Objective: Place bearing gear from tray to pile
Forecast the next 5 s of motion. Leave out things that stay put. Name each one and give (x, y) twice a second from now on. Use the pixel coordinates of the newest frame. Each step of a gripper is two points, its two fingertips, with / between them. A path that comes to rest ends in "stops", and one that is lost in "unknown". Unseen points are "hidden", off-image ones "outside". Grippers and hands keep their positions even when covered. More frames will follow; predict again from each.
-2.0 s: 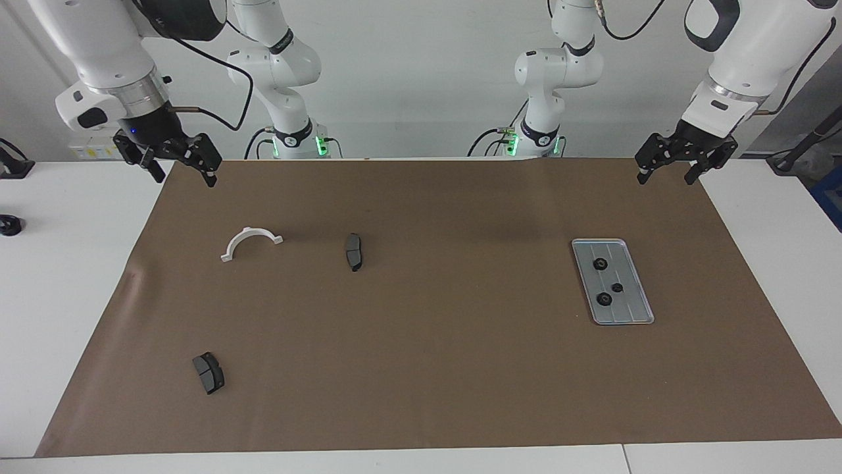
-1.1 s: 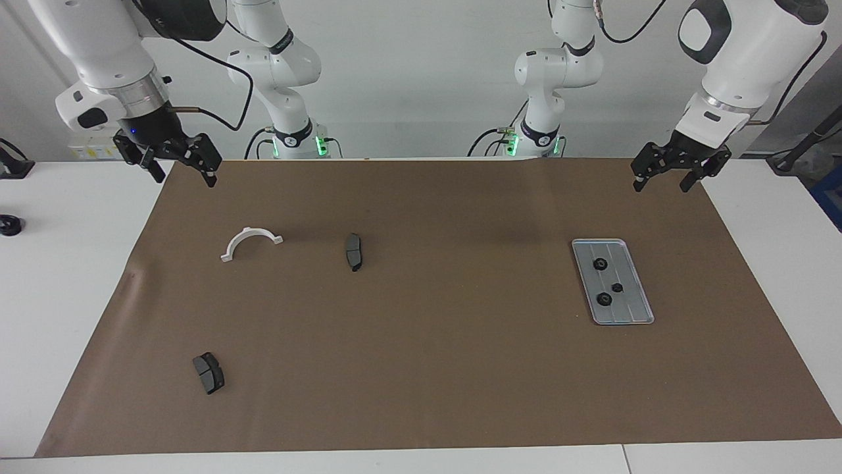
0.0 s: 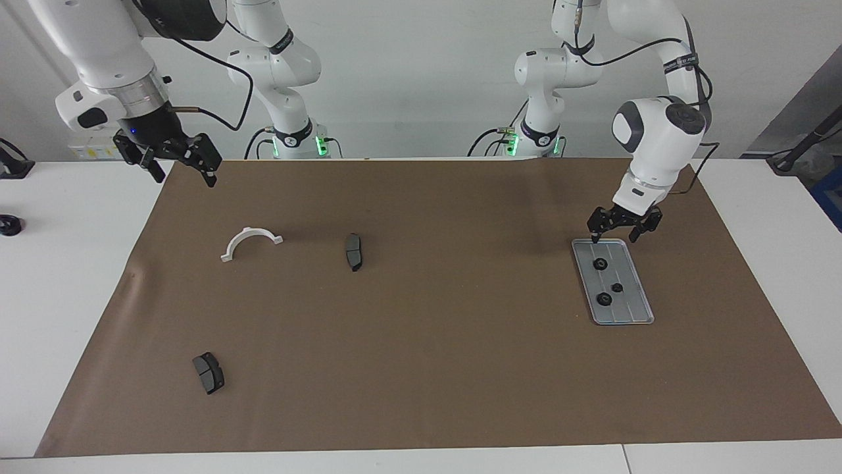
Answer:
black bearing gear: (600, 263) (600, 263) (600, 263) (600, 263) (601, 267) (549, 283) (483, 310) (466, 322) (437, 338) (435, 345) (435, 345)
robot's left gripper: (597, 242)/(632, 241) (591, 262)/(625, 261) (591, 265)/(624, 264) (598, 268)/(611, 267) (600, 270)/(613, 270) (542, 287)/(557, 288) (473, 314)/(488, 314) (459, 326)/(474, 327) (429, 343)/(444, 344) (418, 340)/(457, 343) (478, 314)/(519, 315)
robot's right gripper: (163, 179)/(210, 183) (163, 179)/(210, 183) (169, 180)/(218, 182) (169, 180)/(218, 181) (169, 180)/(218, 181) (187, 201)/(235, 201) (221, 240)/(266, 239) (266, 269)/(308, 269) (274, 275)/(316, 275) (287, 281)/(328, 280) (339, 301)/(381, 298)

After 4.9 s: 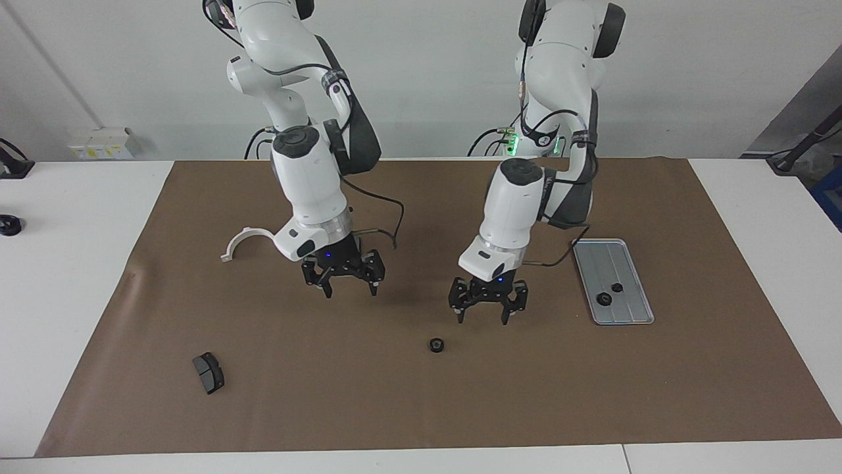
black bearing gear: (435, 345) (435, 345) (435, 345) (435, 345) (435, 345) (428, 345) (378, 338) (307, 308) (261, 288) stops
small black bearing gear: (617, 287) (617, 287) (617, 287) (617, 287) (617, 287) (617, 287) (617, 287) (619, 288) (609, 292) (553, 301) (477, 309)
robot's left gripper: (462, 321)/(502, 322) (546, 276)/(587, 276) (603, 274)/(644, 272) (619, 290)/(656, 287) (610, 287)/(642, 283) (609, 289)/(632, 287) (614, 290)/(630, 288) (616, 290)/(625, 290) (623, 294)/(632, 294) (551, 303)/(561, 304) (464, 312)/(474, 312)
robot's right gripper: (330, 295)/(371, 293) (391, 330)/(431, 323) (423, 342)/(459, 332) (422, 349)/(453, 338) (426, 350)/(447, 343) (430, 351)/(443, 346) (363, 342)/(379, 339) (273, 304)/(288, 301) (251, 290)/(265, 288) (249, 289)/(264, 287) (232, 293)/(272, 288)

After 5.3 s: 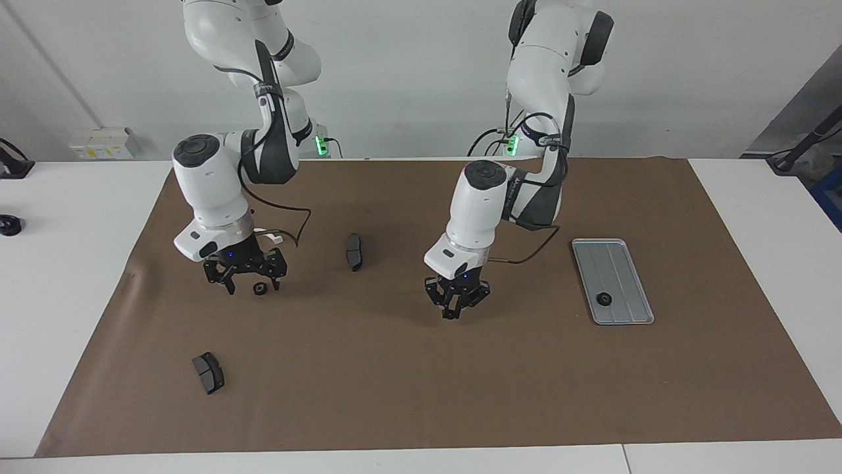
small black bearing gear: (450, 313) (434, 324) (428, 327) (428, 327) (428, 327) (428, 327) (428, 327) (408, 333) (334, 335) (278, 335) (277, 340)
black bearing gear: (604, 299) (604, 299) (604, 299) (604, 299) (604, 299) (604, 299) (604, 299) (604, 299) (606, 297) (583, 302) (517, 312)
robot's left gripper: (445, 316)/(454, 317) (429, 326)/(438, 327) (419, 326)/(451, 328) (487, 309)/(528, 309) (575, 297)/(614, 294) (607, 296)/(645, 295) (598, 299)/(630, 296) (597, 302)/(625, 300) (602, 300)/(614, 299) (587, 306)/(601, 307) (498, 317)/(513, 317)
robot's right gripper: (234, 292)/(275, 288) (241, 292)/(283, 291) (272, 307)/(315, 307) (357, 318)/(397, 316) (399, 331)/(438, 325) (413, 328)/(447, 320) (422, 331)/(435, 329) (419, 333)/(428, 331) (320, 340)/(331, 339) (274, 337)/(284, 336) (267, 345)/(277, 344)

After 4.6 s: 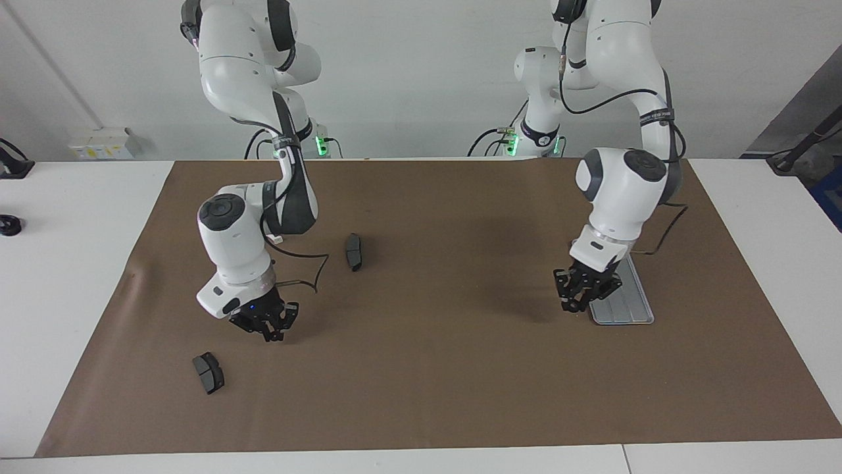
black bearing gear: (571, 305) (497, 315) (444, 324) (435, 328) (435, 328) (435, 328) (435, 328) (435, 328) (435, 328) (428, 328) (360, 303)
robot's left gripper: (565, 309)/(580, 309) (475, 319)/(490, 319) (438, 327)/(453, 328) (419, 326)/(449, 330) (464, 300)/(504, 303) (542, 250)/(585, 254) (614, 212)/(660, 214) (628, 189)/(675, 191) (631, 185)/(676, 187) stops
robot's right gripper: (269, 338)/(279, 338) (267, 348)/(277, 347) (262, 348)/(291, 346) (253, 329)/(296, 326) (339, 325)/(380, 319) (397, 335)/(436, 327) (414, 331)/(451, 321) (418, 333)/(453, 323) (425, 332)/(446, 326) (425, 330)/(438, 327) (356, 308)/(371, 306)

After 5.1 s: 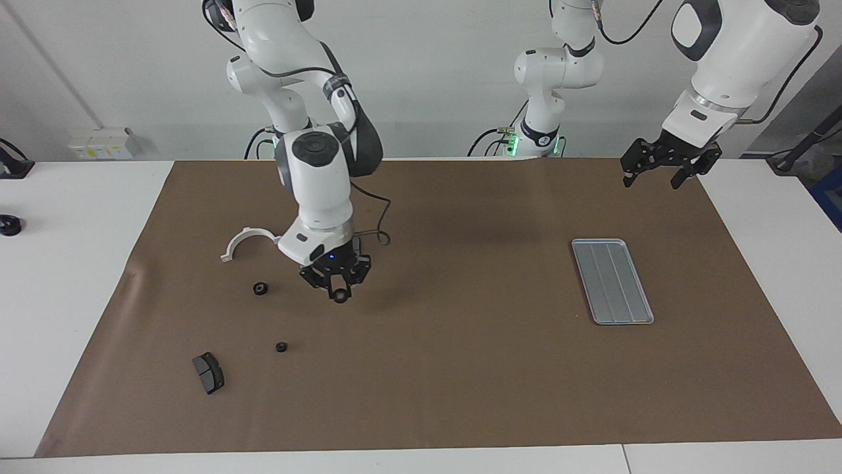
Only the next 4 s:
black bearing gear: (339, 295) (291, 274) stops
robot's right gripper: (331, 296)/(347, 294) (282, 274)/(296, 273) (281, 276)/(294, 275) (272, 276)/(303, 274) (235, 267)/(276, 268) (194, 233)/(232, 238) (164, 182)/(208, 187) (170, 184)/(216, 188) (171, 180)/(217, 184)

